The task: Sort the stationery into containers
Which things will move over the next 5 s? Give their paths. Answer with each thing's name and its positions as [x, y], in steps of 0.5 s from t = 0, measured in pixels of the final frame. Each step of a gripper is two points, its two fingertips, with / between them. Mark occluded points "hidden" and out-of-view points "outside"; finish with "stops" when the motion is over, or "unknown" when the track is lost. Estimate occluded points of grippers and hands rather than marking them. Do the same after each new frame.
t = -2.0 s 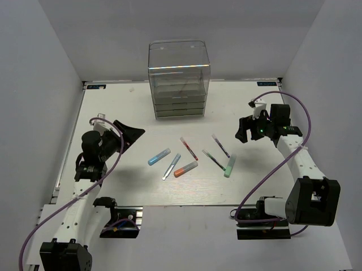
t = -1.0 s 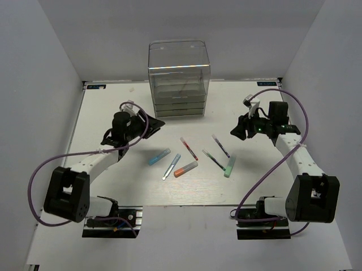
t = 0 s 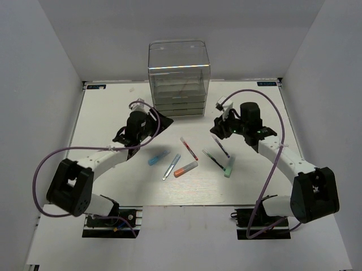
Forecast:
robot's left gripper: [164, 126]/[172, 120] [167, 113]/[172, 107] [172, 105]/[175, 101] [176, 99]/[179, 95] [176, 97]/[177, 94] [175, 96]/[176, 95] [174, 97]/[175, 96] [175, 98]/[175, 98] [174, 97]/[175, 96] stops
robot's right gripper: [211, 130]/[215, 124] [215, 137]/[218, 133] [217, 139]/[221, 135] [218, 140]/[222, 136] [218, 140]/[222, 137] [218, 140]/[222, 137] [218, 140]/[222, 137] [218, 140]/[222, 137] [218, 141]/[222, 136] [217, 141]/[222, 136] [216, 144]/[221, 138]

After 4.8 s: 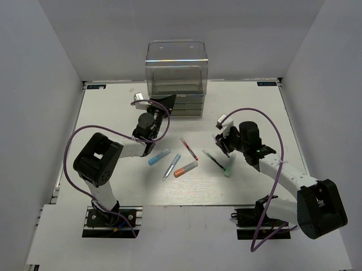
robot's right gripper: [216, 142]/[221, 137] [215, 146]/[221, 140] [217, 144]/[223, 138] [216, 145]/[223, 139] [208, 156]/[211, 145] [203, 167]/[200, 155] [195, 171]/[190, 159] [186, 178]/[180, 168] [183, 175]/[179, 167] [183, 174]/[180, 170] [189, 168]/[187, 163]

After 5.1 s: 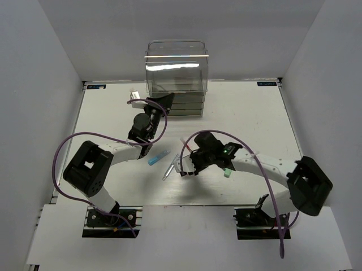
robot's left gripper: [172, 93]/[172, 93] [172, 91]/[172, 91] [170, 99]/[171, 98] [173, 101]/[175, 99] [174, 101]/[176, 97] [172, 102]/[174, 98] [173, 100]/[174, 97] [173, 98]/[174, 96] [173, 96]/[173, 96] [172, 99]/[172, 99] [174, 103]/[174, 103]
robot's right gripper: [189, 165]/[187, 161] [193, 138]/[193, 133] [195, 132]/[195, 127] [200, 133]/[201, 129] [203, 134]/[204, 129] stops

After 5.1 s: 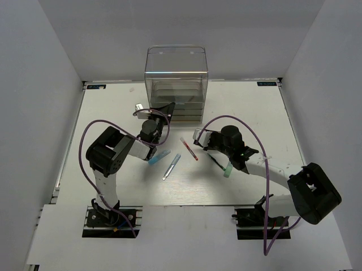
orange highlighter: hidden hidden hidden [204, 125] [203, 124] [202, 122] [202, 120] [201, 118] [200, 114] [198, 107] [195, 102]
robot's right gripper: [204, 136]/[206, 131] [204, 135]/[205, 131] [200, 130]/[201, 126] [198, 126]/[199, 122] [197, 125]/[199, 121] [196, 123]/[197, 118] [196, 121]/[197, 117] [196, 121]/[197, 117] [194, 114]/[195, 110] [193, 108]/[193, 105] [189, 104]/[190, 101]

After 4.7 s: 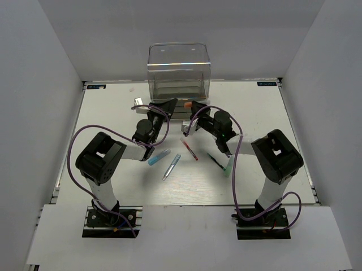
orange highlighter: [197, 104] [194, 101] [191, 97] [189, 94] [190, 93] [191, 93] [191, 89] [188, 80] stops
robot's right gripper: [191, 105]/[192, 102] [188, 104]/[188, 100] [185, 98]/[185, 95] [183, 95]/[184, 91] [184, 95]/[185, 91] [186, 96]/[186, 92] [187, 98]/[188, 91] [189, 109]/[190, 103] [196, 129]/[196, 117] [221, 161]/[215, 152] [235, 175]/[229, 168]

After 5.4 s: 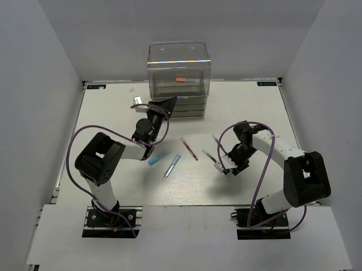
green highlighter: [230, 165] [230, 165] [230, 165] hidden hidden hidden [193, 110] [190, 104] [189, 99] [190, 94] [192, 93]
robot's right gripper: [234, 172]/[228, 165] [232, 172]/[225, 165] [232, 173]/[225, 167] [230, 173]/[227, 170] [217, 153]/[214, 150] [195, 125]/[194, 121] [187, 113]/[187, 110] [184, 106]/[184, 103] [182, 103]/[182, 100] [183, 96]/[184, 93] [185, 97]/[186, 93]

